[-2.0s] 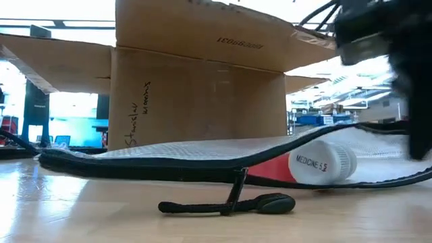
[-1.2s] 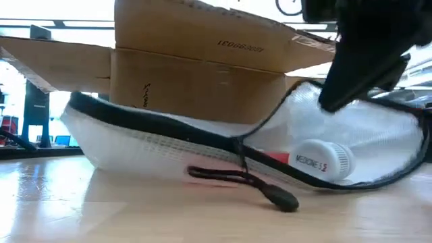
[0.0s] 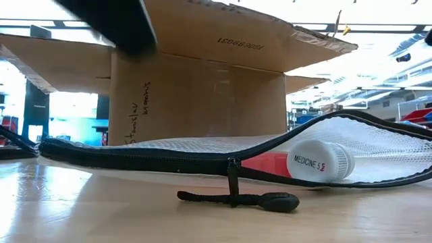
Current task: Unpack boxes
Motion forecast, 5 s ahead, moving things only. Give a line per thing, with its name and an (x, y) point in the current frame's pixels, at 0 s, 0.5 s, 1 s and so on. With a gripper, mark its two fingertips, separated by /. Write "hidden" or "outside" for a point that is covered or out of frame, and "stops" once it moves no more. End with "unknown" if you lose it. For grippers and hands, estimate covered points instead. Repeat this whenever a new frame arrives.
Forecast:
white mesh zipper pouch: (250, 154) (235, 145) (221, 136) (204, 122) (204, 113) (197, 109) (188, 122) (197, 154) (213, 182) (216, 185) (216, 185)
white medicine bottle: (321, 161) (336, 163) (351, 164) (367, 165) (368, 162) (362, 163) (355, 154) hidden hidden hidden hidden
flat red item: (248, 166) (250, 170) (252, 175) (261, 175) (266, 171) (261, 171) (260, 165) hidden hidden hidden hidden
left gripper: (136, 57)/(151, 51) (163, 74)/(177, 69) (190, 92)/(202, 87) (221, 82)/(235, 77) (251, 72)/(264, 67) (274, 75)/(285, 67) (184, 81)/(199, 81) (120, 93)/(138, 91) outside outside outside
right gripper: outside outside outside outside (413, 130)/(406, 162) (304, 108)/(317, 160) (381, 144)/(393, 166) outside outside outside (387, 41)/(392, 42)

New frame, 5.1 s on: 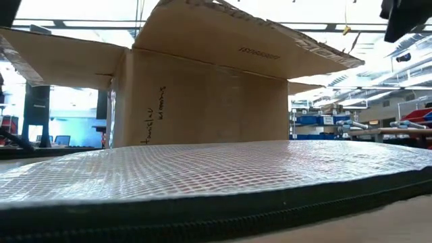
brown cardboard box: (202, 86) (202, 86) (202, 86) (202, 86) (201, 87) (197, 89) (193, 95) (198, 72) (211, 29) (218, 3) (213, 0)
left gripper: outside outside outside outside outside (192, 51)/(209, 47) (210, 70)/(220, 69) outside outside outside outside
right gripper: (387, 41)/(392, 42) (386, 72)/(391, 74) (389, 100)/(401, 96) (398, 104)/(418, 92) (402, 106)/(420, 95) (398, 106)/(417, 97) (387, 100)/(400, 93) (363, 75)/(371, 70) (331, 38)/(339, 37) (312, 16)/(320, 18) outside

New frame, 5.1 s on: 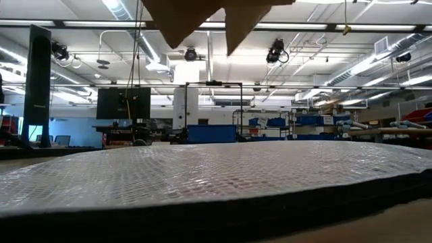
brown cardboard box: (213, 0) (196, 10) (179, 20) (188, 13) (209, 0) (211, 0) (210, 1) (203, 18) (216, 39) (223, 55) (188, 59)
right gripper: outside outside (332, 38)/(352, 38) (318, 25)/(331, 23) (299, 7)/(304, 3) outside outside (361, 28)/(353, 9) (368, 37)/(357, 17) (362, 43)/(348, 21) (318, 37)/(308, 13)

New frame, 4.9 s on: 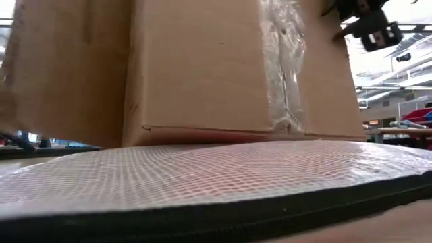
brown cardboard box: (196, 57) (159, 68) (154, 76) (152, 79) stops
red box cutter: hidden hidden hidden hidden hidden hidden hidden hidden (325, 126) (312, 51) (293, 2)
right gripper: (332, 39)/(321, 16) (261, 28)/(254, 4) (257, 18)/(260, 1) outside (279, 22)/(288, 22) (293, 104)/(296, 103) (307, 150)/(317, 150) (317, 153)/(324, 153) (321, 126)/(326, 127) (304, 48)/(311, 48) outside

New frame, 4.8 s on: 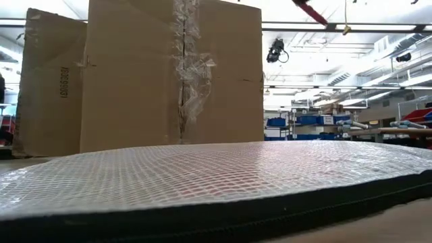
red box cutter: (304, 6) (279, 0) hidden hidden hidden hidden hidden hidden hidden hidden hidden

